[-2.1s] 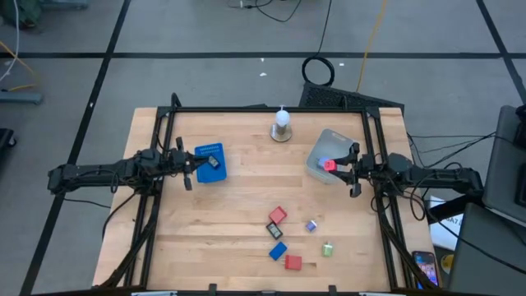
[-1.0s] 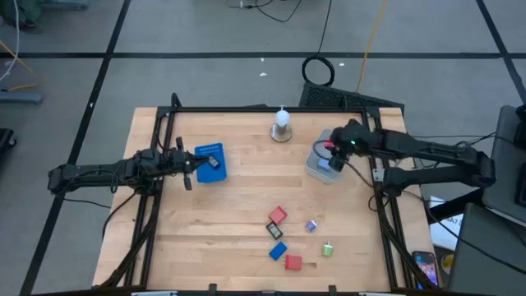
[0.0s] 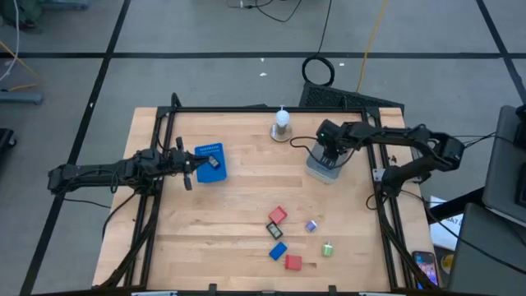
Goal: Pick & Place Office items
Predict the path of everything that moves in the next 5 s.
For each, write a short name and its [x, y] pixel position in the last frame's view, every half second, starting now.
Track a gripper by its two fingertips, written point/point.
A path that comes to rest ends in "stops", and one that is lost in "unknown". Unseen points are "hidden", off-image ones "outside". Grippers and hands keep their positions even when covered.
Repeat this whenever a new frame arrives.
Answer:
robot's right gripper: [328, 152]/[332, 146] [328, 154]/[331, 149] [328, 157]/[334, 148] [327, 151]/[331, 142] [338, 143]/[338, 142] [337, 151]/[337, 151] [333, 155]/[333, 155] [330, 156]/[330, 156] [330, 157]/[330, 157] [330, 157]/[330, 157] [323, 163]/[323, 163]

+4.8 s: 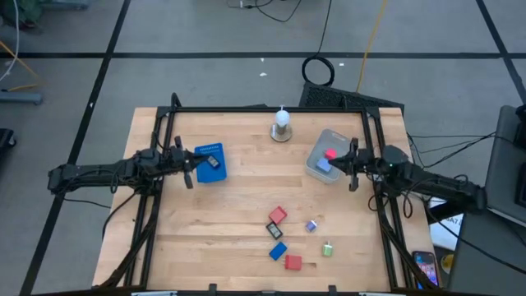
purple sharpener: [311, 225] [311, 225] [311, 225] [311, 225] [311, 225] hidden hidden hidden hidden [309, 216] [314, 187]
robot's right gripper: [330, 160]/[330, 160] [312, 175]/[312, 169] [314, 206]/[310, 193] [313, 232]/[307, 219] [311, 232]/[305, 220] [311, 230]/[306, 222] [311, 230]/[306, 222] [313, 234]/[307, 224] [312, 230]/[307, 221] [307, 223]/[304, 217] [312, 191]/[310, 183]

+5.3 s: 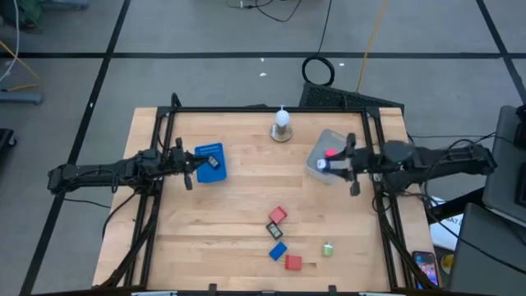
purple sharpener: [323, 164] [344, 152] [334, 156] [333, 158] [332, 149] [330, 135] hidden hidden hidden hidden [332, 147]
robot's right gripper: [325, 167]/[325, 160] [344, 156]/[345, 149] [334, 160]/[336, 154] [331, 163]/[332, 157] [336, 146]/[338, 140] [329, 136]/[332, 130] [332, 143]/[335, 138] [331, 146]/[334, 142] [330, 150]/[333, 145] [326, 149]/[333, 138] [331, 139]/[333, 134]

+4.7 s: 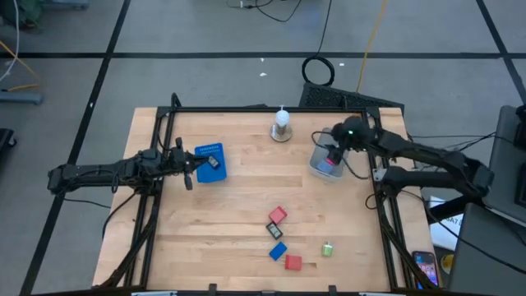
robot's left gripper: [209, 158]/[209, 159] [209, 158]/[209, 159] [209, 159]/[209, 160] [209, 159]/[209, 160] [209, 159]/[209, 160] [209, 158]/[209, 160] [209, 158]/[209, 160] [209, 158]/[209, 159] [209, 158]/[209, 159] [212, 163]/[212, 164] [227, 159]/[227, 161]
robot's right gripper: [325, 144]/[332, 133] [339, 137]/[339, 136] [346, 143]/[346, 143] [336, 145]/[336, 145] [333, 147]/[333, 147] [334, 151]/[334, 151] [332, 152]/[332, 152] [331, 160]/[331, 160] [328, 172]/[328, 172] stops

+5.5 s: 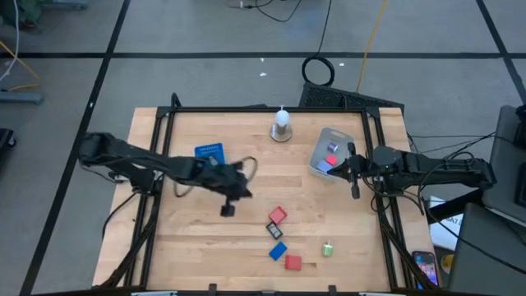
black eraser with label: [275, 230] [275, 230] [275, 230] [275, 230] [276, 230] [278, 227] [273, 219] [243, 189] [217, 164] [212, 159] [214, 160]
robot's left gripper: [252, 194]/[252, 196] [272, 228]/[268, 236] [277, 229]/[266, 243] [278, 225]/[269, 237] [277, 221]/[268, 233] [274, 223]/[270, 229] [277, 215]/[272, 222] [246, 185]/[243, 194] [215, 158]/[216, 167] [211, 156]/[212, 164] [211, 156]/[212, 165]

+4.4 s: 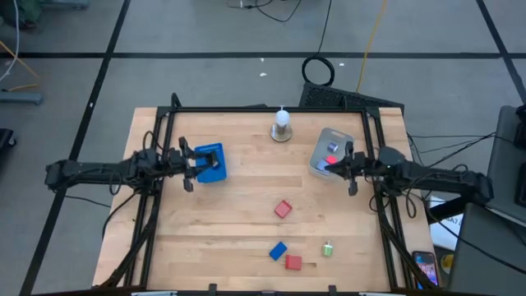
black eraser with label: [212, 159] [214, 160] hidden hidden hidden hidden hidden hidden [213, 173] stops
robot's left gripper: [211, 155]/[213, 163] [211, 156]/[212, 165] [210, 153]/[211, 161] [215, 148]/[217, 156] [213, 157]/[215, 164] [210, 164]/[212, 172] [210, 167]/[211, 174] [210, 164]/[212, 177] [222, 150]/[225, 163] [219, 157]/[219, 158] [211, 159]/[211, 159]

